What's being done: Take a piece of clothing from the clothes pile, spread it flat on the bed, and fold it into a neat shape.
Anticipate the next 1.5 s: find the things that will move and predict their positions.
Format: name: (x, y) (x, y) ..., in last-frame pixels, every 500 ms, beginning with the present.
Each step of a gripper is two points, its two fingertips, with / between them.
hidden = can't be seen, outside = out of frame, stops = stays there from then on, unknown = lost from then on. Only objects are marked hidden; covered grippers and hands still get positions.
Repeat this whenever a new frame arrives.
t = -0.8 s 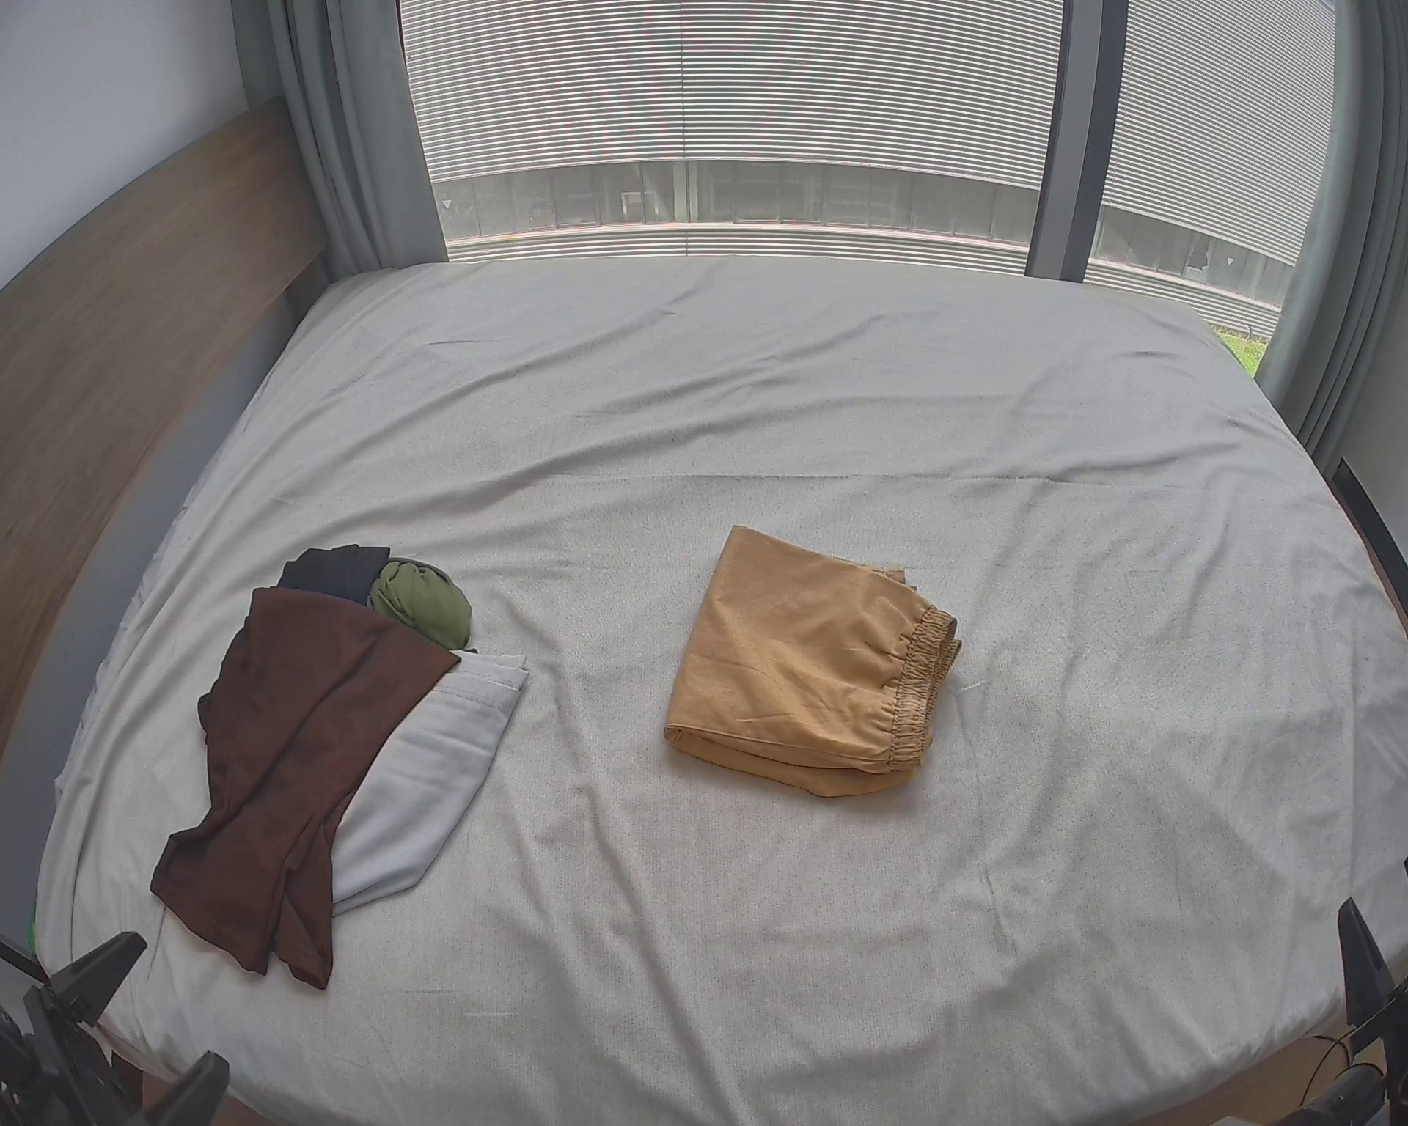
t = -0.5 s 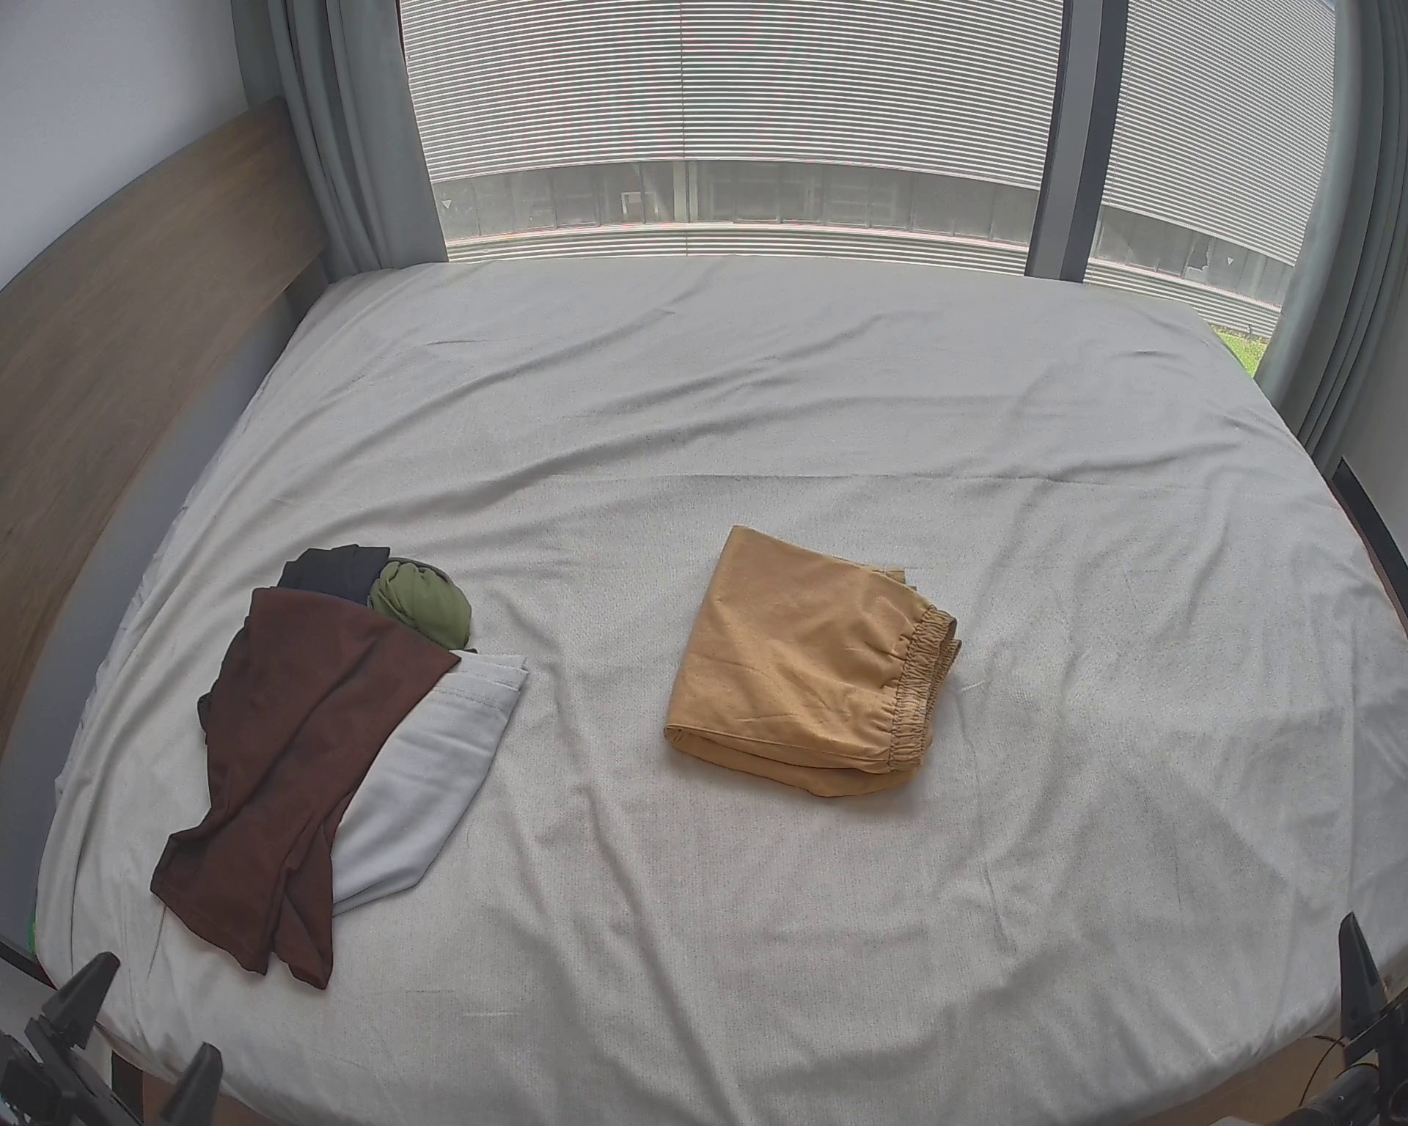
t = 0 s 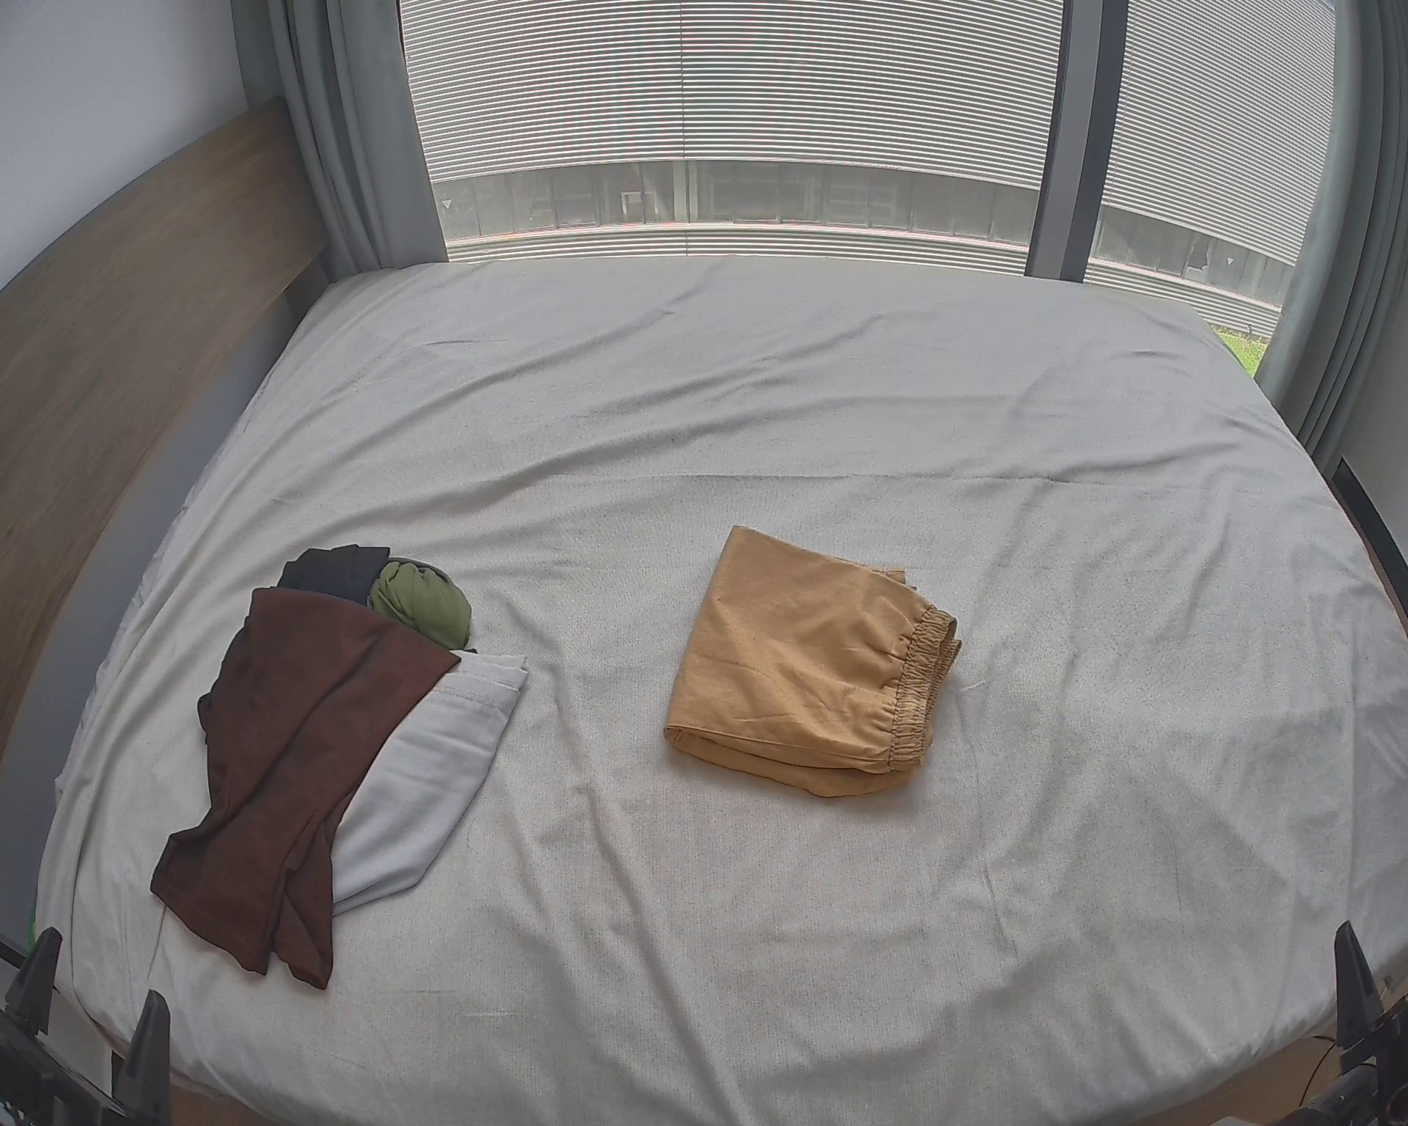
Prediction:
robot's right gripper: (1350, 918)/outside (1345, 924)/outside (1343, 924)/outside (1332, 940)/(1406, 872)

